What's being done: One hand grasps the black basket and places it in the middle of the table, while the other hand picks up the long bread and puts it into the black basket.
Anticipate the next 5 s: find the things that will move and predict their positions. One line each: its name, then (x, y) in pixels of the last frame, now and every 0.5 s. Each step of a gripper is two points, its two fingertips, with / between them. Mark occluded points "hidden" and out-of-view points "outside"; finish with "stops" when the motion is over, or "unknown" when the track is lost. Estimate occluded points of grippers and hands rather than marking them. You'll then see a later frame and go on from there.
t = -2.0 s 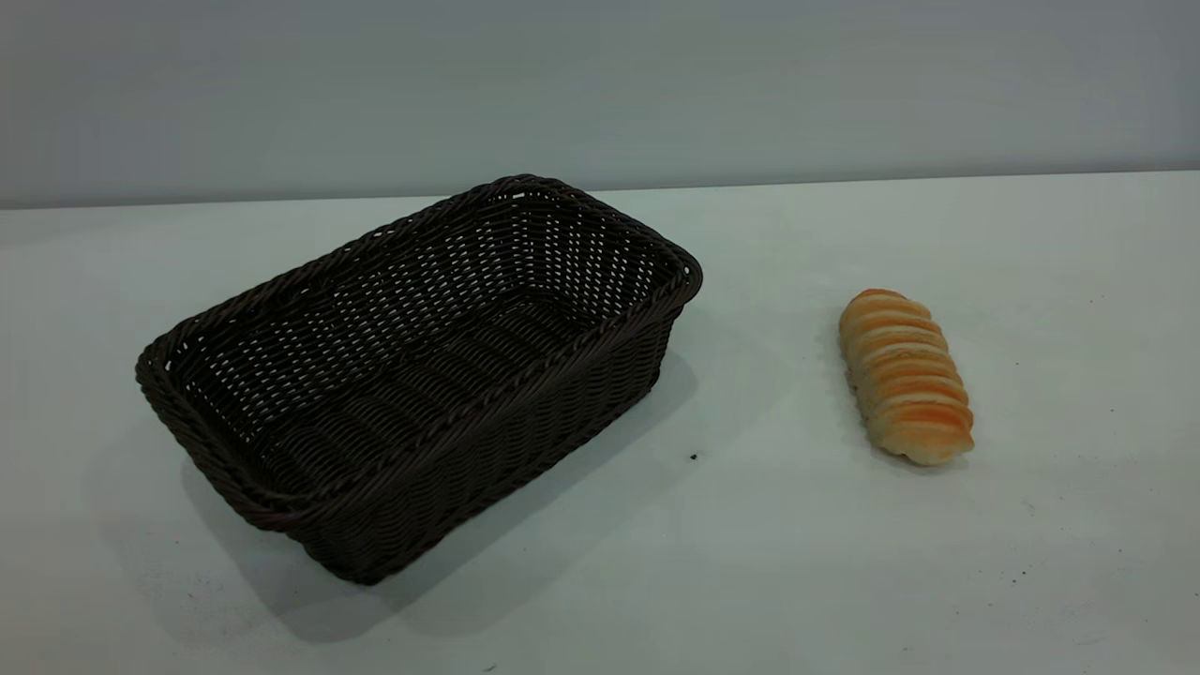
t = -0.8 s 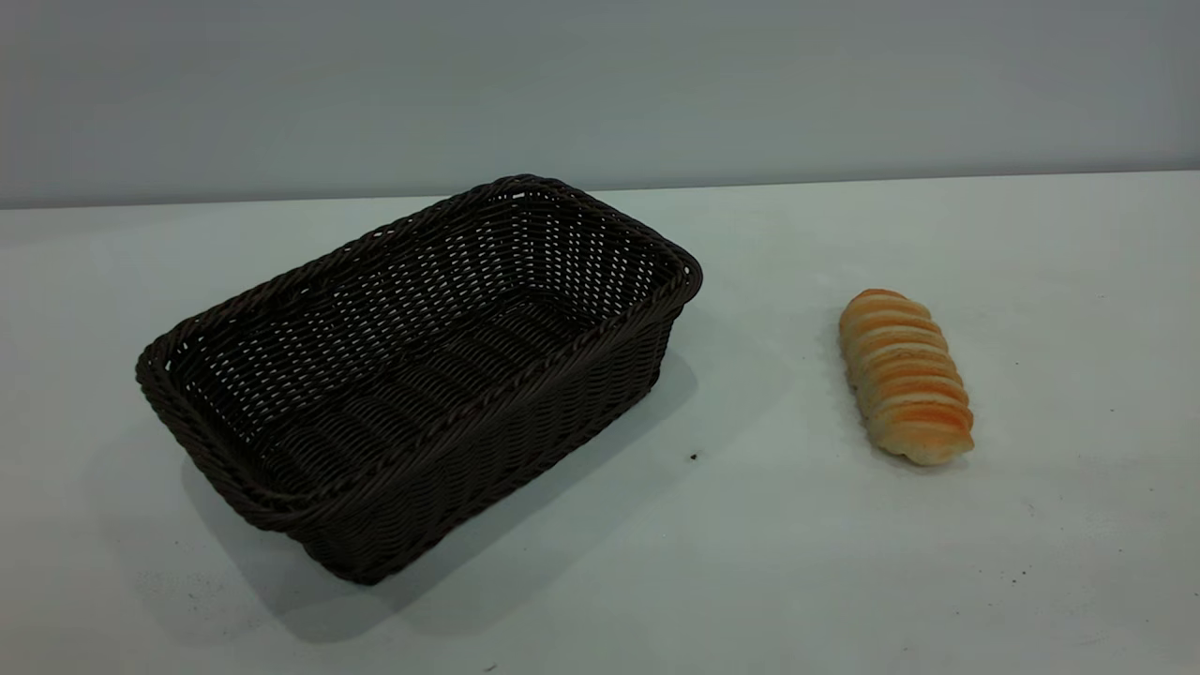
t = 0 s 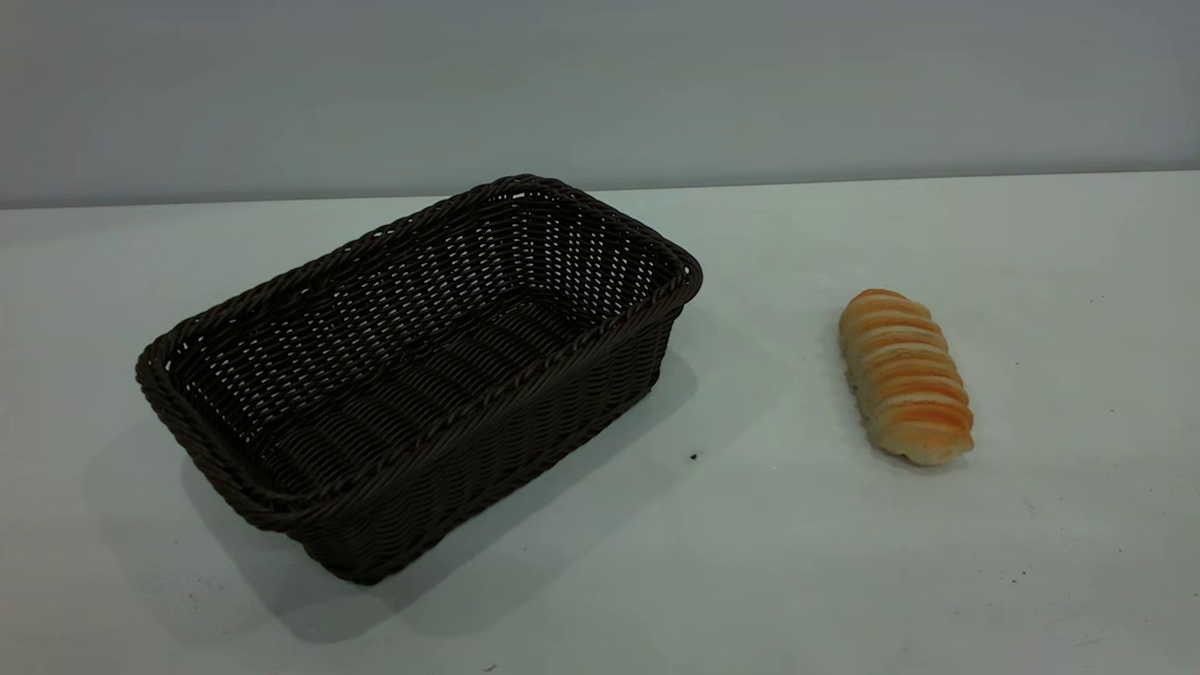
black wicker basket: (424, 375) (424, 375) (424, 375) (424, 375) (424, 375) (424, 375) (449, 377) (477, 380) (505, 382) (524, 386) (536, 391)
robot's left gripper: outside outside outside outside (69, 379)/(161, 365) (142, 434)/(226, 393) (188, 462)/(263, 421) (257, 500)/(288, 480) (275, 455)/(296, 446) (313, 369)/(333, 368) (319, 392)/(347, 390)

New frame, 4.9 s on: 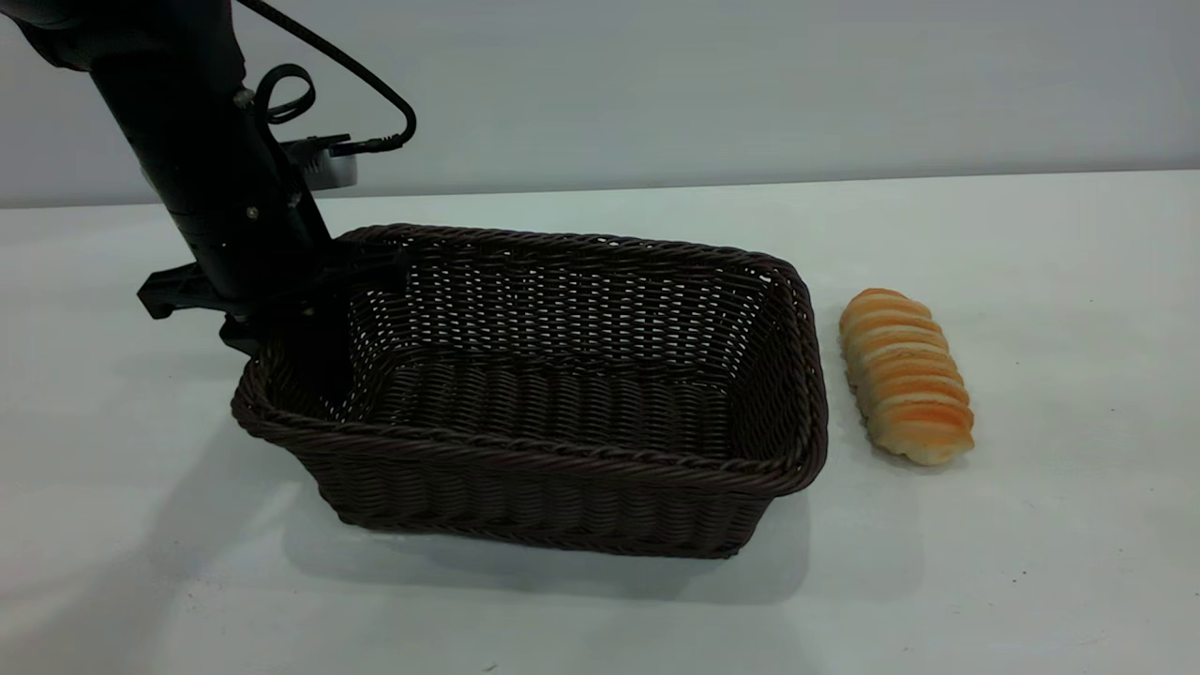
long ridged bread: (906, 377) (906, 377) (906, 377) (906, 377) (906, 379) (930, 236) (711, 319) (652, 393) (669, 398) stops
robot's left gripper: (324, 390)/(343, 389) (241, 343)/(324, 343) (126, 110)/(224, 110) outside outside outside outside outside outside outside outside
robot's right gripper: outside outside outside (985, 224)/(1050, 226) (923, 391)/(978, 392) (976, 300)/(982, 300) (707, 258)/(719, 257) (768, 195)/(822, 196) outside outside outside

